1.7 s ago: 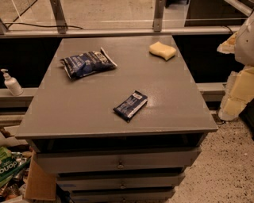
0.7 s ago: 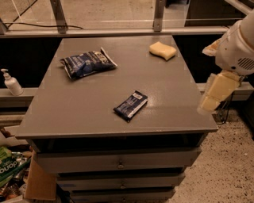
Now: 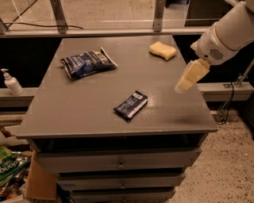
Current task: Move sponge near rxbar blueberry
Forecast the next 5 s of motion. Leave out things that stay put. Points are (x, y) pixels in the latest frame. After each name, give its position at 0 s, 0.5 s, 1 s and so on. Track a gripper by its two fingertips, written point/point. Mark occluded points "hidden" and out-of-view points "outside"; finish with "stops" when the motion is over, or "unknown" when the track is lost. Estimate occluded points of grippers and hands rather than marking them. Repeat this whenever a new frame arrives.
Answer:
robot gripper: (178, 90)/(191, 47) (174, 75)/(194, 42) (172, 69)/(194, 40) (170, 67)/(192, 41) (166, 63)/(187, 40) (159, 64)/(178, 39) (155, 64)/(174, 39) (154, 62)/(170, 42) (158, 58)/(164, 49) (160, 57)/(166, 48) (162, 55)/(167, 47)

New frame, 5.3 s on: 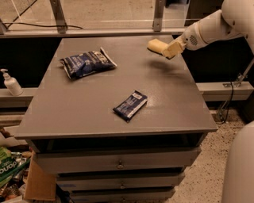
yellow sponge: (162, 48) (158, 52) (153, 56) (152, 62) (155, 71) (154, 80) (152, 86) stops
robot gripper: (163, 54)/(168, 46) (160, 58)/(165, 50) (157, 62)/(161, 53) (156, 68)/(159, 57) (159, 77)/(162, 66) (158, 87)/(160, 75) (156, 94)/(158, 80) (155, 94)/(157, 80) (154, 94)/(156, 80) (155, 104)/(158, 74) (158, 108)/(162, 64)

